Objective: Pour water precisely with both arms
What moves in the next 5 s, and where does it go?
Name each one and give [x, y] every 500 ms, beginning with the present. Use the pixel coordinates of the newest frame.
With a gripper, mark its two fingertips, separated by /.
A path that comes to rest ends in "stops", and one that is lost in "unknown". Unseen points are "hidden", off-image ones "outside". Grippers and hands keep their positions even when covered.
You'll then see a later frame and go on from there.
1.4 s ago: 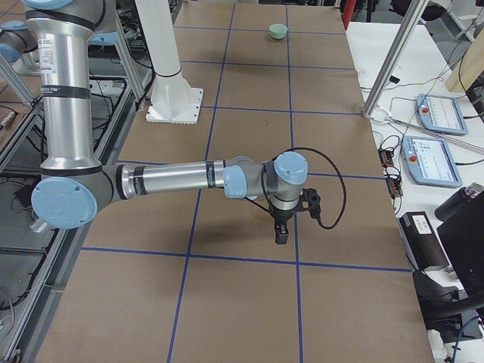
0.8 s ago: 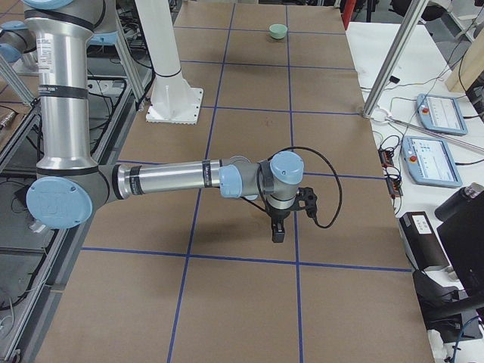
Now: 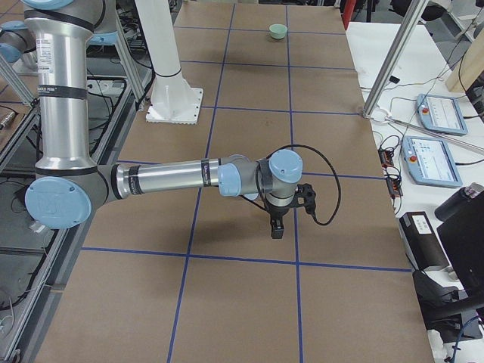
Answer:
pale green bowl: [278, 31] [278, 31] [278, 31] [278, 31] [280, 31] [283, 32] [285, 47] [285, 66] [281, 82] [278, 98] [276, 101]
robot's left gripper: outside/[266, 5] [273, 11]/[273, 17] [277, 17]/[278, 22] [276, 23]/[276, 28] [274, 26]/[275, 30] [279, 30]/[279, 30] [285, 38]/[285, 38] [279, 71]/[279, 71] [276, 90]/[276, 90] [274, 96]/[274, 96] [272, 98]/[272, 98]

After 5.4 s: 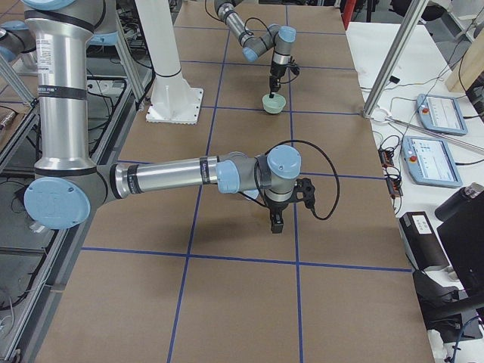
robot's left gripper: [271, 99]/[271, 99] [269, 99]/[270, 100] [272, 89]/[275, 93] [271, 69]/[275, 74] [269, 66]/[273, 71] stops
robot's right gripper: [271, 205]/[275, 229] [271, 204]/[275, 229] [272, 202]/[276, 226] [268, 195]/[276, 217] [254, 178]/[264, 198] [244, 177]/[256, 195] [244, 177]/[256, 195] [244, 176]/[255, 193] [242, 176]/[253, 193] [242, 180]/[253, 197] [243, 181]/[253, 197]

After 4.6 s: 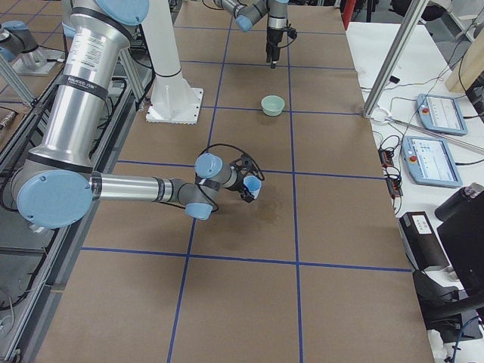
light blue cup: [252, 188] [252, 188] [252, 188] [252, 188] [252, 188] [253, 183] [254, 178] [256, 171] [271, 143] [280, 122] [279, 112]
robot's left gripper: [268, 64]/[272, 70] [268, 65]/[272, 70] [268, 64]/[272, 70] [268, 64]/[272, 69] [268, 64]/[272, 69] [268, 64]/[272, 69] [268, 64]/[272, 69] [268, 63]/[273, 69] [272, 60]/[276, 65] [276, 52]/[280, 56] [278, 47]/[282, 52]
robot's right gripper: [242, 180]/[253, 197] [243, 181]/[254, 197] [245, 181]/[256, 197] [246, 181]/[256, 197] [247, 182]/[257, 198] [249, 181]/[259, 196] [251, 181]/[259, 193] [254, 168]/[262, 180] [270, 142]/[278, 153] [277, 114]/[284, 123] [273, 107]/[281, 113]

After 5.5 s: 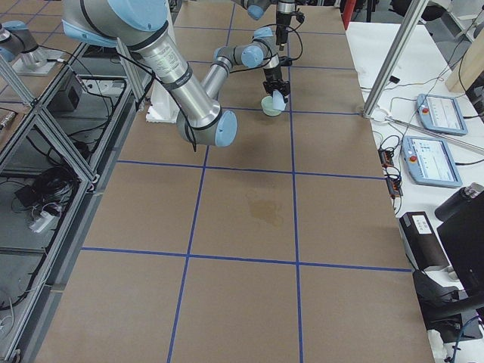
light blue cup: [278, 101] [281, 95] [281, 90] [279, 87] [279, 85] [280, 90] [283, 105] [285, 131] [278, 159] [271, 187] [265, 215]
robot's right gripper: [275, 102]/[285, 103] [277, 100]/[289, 95] [276, 97]/[287, 89] [275, 94]/[286, 86] [275, 92]/[286, 84] [277, 91]/[287, 82] [280, 107]/[289, 105] [284, 130]/[290, 137] [274, 164]/[278, 176] [267, 195]/[268, 210] [265, 209]/[266, 224]

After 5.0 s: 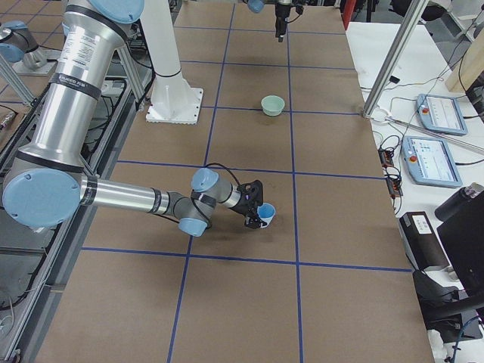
robot's left gripper: [276, 39]/[279, 44] [276, 39]/[279, 43] [276, 39]/[278, 43] [276, 39]/[278, 43] [276, 39]/[278, 43] [276, 39]/[278, 43] [276, 39]/[279, 44] [274, 49]/[278, 54] [275, 69]/[278, 76] [273, 85]/[275, 93] [272, 94]/[274, 101]
robot's right gripper: [265, 209]/[266, 224] [261, 208]/[261, 223] [260, 209]/[260, 224] [259, 208]/[260, 223] [258, 205]/[259, 225] [258, 200]/[260, 220] [262, 201]/[264, 223] [277, 200]/[280, 222] [296, 199]/[302, 222] [301, 203]/[309, 227] [297, 206]/[307, 230]

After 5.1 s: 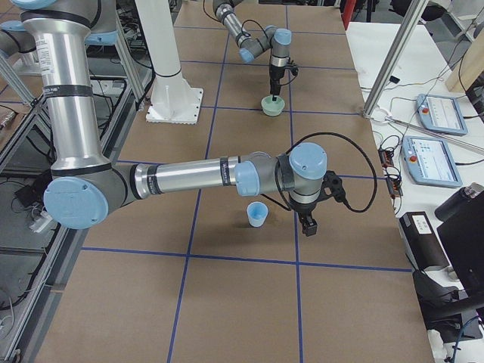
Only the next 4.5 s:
pale green bowl: [273, 105] [275, 93] [276, 81] [274, 67] [268, 49] [265, 42] stops
robot's left gripper: [272, 95]/[274, 102] [272, 100]/[272, 100] [276, 87]/[276, 88] [272, 57]/[272, 57] [266, 41]/[266, 41] [265, 38]/[265, 38] [265, 38]/[265, 38] [265, 37]/[265, 39] [272, 28]/[270, 33] [278, 13]/[275, 19]
robot's right gripper: [295, 206]/[306, 230] [293, 204]/[303, 229] [293, 203]/[304, 228] [294, 203]/[304, 228] [293, 201]/[304, 226] [292, 197]/[302, 222] stops

